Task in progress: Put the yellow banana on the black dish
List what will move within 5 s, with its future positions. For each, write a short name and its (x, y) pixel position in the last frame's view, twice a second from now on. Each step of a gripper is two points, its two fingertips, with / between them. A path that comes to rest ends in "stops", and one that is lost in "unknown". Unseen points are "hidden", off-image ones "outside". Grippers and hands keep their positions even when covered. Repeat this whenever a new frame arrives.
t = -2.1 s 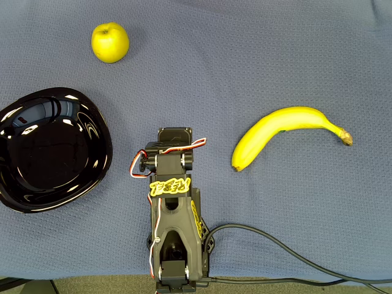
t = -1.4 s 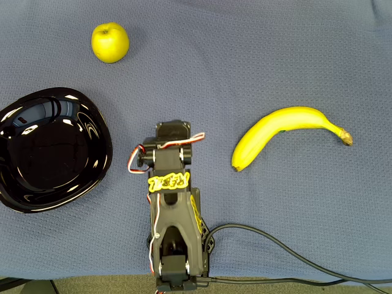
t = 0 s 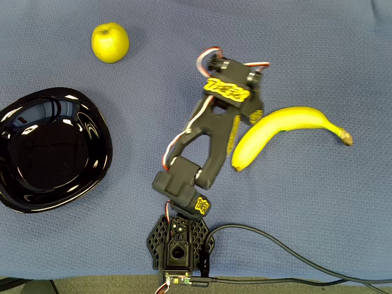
black robot gripper: (239, 116)/(235, 107) (282, 136)/(274, 118) (276, 134)/(265, 109) (274, 134)/(262, 108) (275, 135)/(263, 108) (283, 136)/(271, 110) (286, 138)/(274, 110) (286, 135)/(275, 112) (287, 134)/(276, 114) (286, 135)/(275, 116) (279, 133)/(267, 113)

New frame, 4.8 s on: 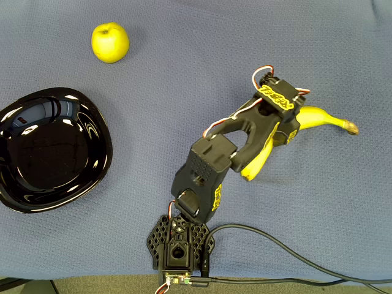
yellow banana: (287, 126) (271, 120) (234, 107) (191, 106) (139, 120) (87, 134) (68, 134) (53, 131) (45, 138) (45, 137) (50, 142)
black robot gripper: (284, 135)/(272, 116) (268, 129)/(255, 109) (228, 119)/(214, 99) (186, 118)/(171, 100) (140, 131)/(122, 116) (94, 144)/(74, 131) (74, 144)/(55, 131) (59, 141)/(41, 127) (51, 148)/(32, 134) (50, 146)/(32, 133) (52, 148)/(27, 129)

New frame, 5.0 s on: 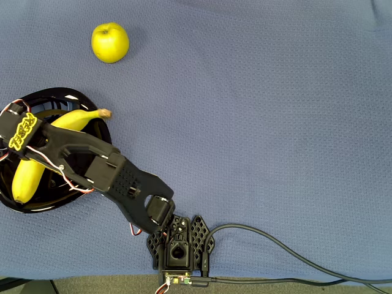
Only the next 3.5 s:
black robot gripper: (52, 148)/(27, 129) (62, 140)/(38, 119) (104, 126)/(86, 107) (140, 126)/(134, 113) (167, 139)/(166, 131) (178, 144)/(179, 138) (179, 151)/(180, 145) (176, 152)/(176, 146)

